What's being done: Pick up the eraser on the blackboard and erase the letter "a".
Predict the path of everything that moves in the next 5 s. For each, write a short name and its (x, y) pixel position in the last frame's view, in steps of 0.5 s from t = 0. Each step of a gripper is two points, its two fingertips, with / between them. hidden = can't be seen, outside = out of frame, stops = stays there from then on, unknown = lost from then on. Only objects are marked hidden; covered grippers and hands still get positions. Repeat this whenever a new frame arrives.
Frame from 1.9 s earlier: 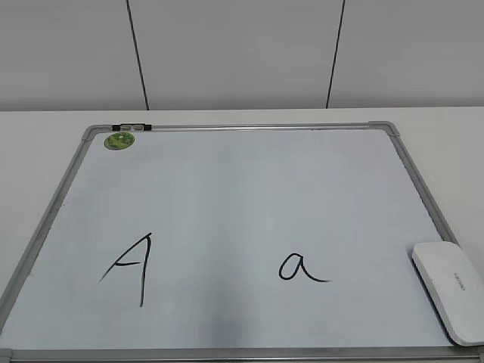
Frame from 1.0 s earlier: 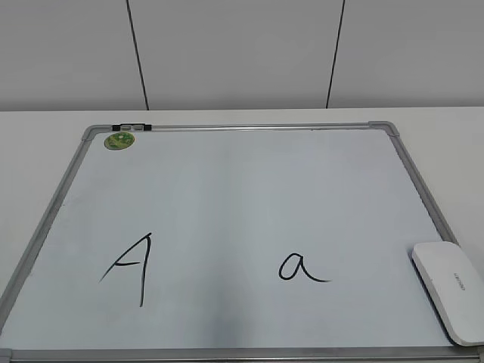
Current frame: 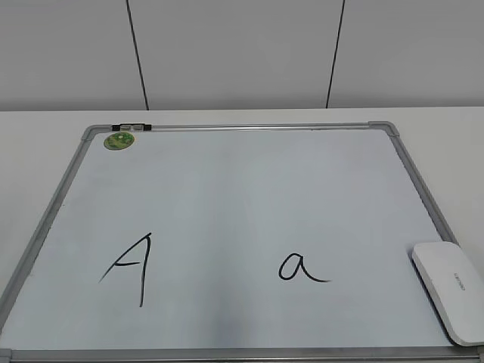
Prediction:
robot's left gripper: outside outside outside/(18, 196) (5, 172)/(51, 173) (44, 179)/(80, 179) (66, 192)/(87, 190) (72, 195)/(86, 192) (77, 200)/(85, 198) stops

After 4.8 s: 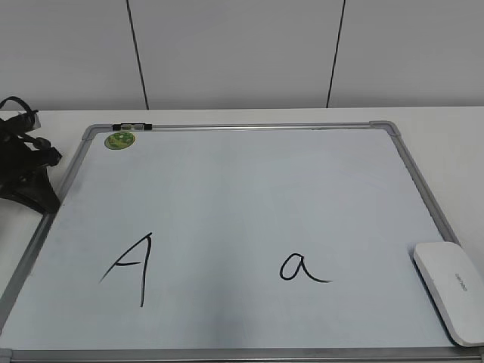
white eraser: (452, 292) (452, 292) (452, 292) (452, 292) (453, 292) (455, 292) (458, 279) (442, 248) (379, 223) (350, 249) (337, 248)
robot's right gripper: outside outside/(474, 147) outside (455, 282)/outside (437, 289)/(482, 285) (430, 301)/(475, 297) (431, 302)/(471, 297) (418, 255)/(459, 250) (355, 230)/(389, 218) (329, 260)/(359, 246) (315, 258)/(345, 245)

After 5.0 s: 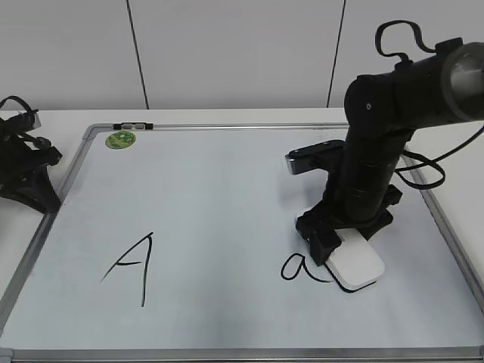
white eraser: (339, 248) (313, 253) (273, 275) (275, 273) (291, 260) (332, 232) (374, 203) (401, 186) (410, 192) (402, 194) (404, 194)
robot's left gripper: (78, 198)/(81, 197) (78, 198)/(81, 197) (78, 198)/(81, 197) (80, 197)/(83, 196) (77, 199)/(79, 198) (76, 199)/(78, 199) (74, 200)/(77, 199) (65, 201)/(68, 200) stops
robot's right gripper: (317, 259)/(346, 246) (287, 267)/(314, 249) (253, 293)/(279, 268) (261, 284)/(288, 261) (266, 279)/(293, 256) (301, 252)/(328, 234) (339, 205)/(370, 195) (383, 189)/(417, 185) (385, 194)/(419, 192) (378, 198)/(412, 196) (385, 195)/(422, 192)

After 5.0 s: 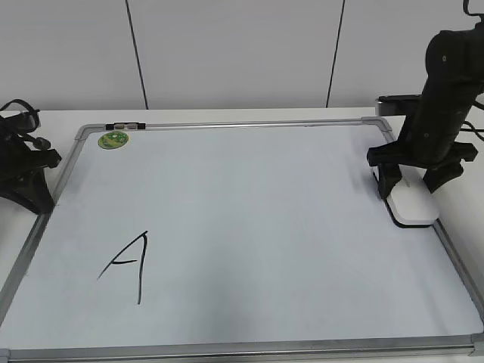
robot's left gripper: (64, 201)/(68, 200) (61, 199)/(68, 198) (38, 137)/(62, 134) (26, 33)/(54, 31) outside outside outside stops
robot's right gripper: (385, 195)/(422, 192) (390, 166)/(428, 162) (403, 140)/(443, 136) (436, 58)/(482, 57) outside outside stops

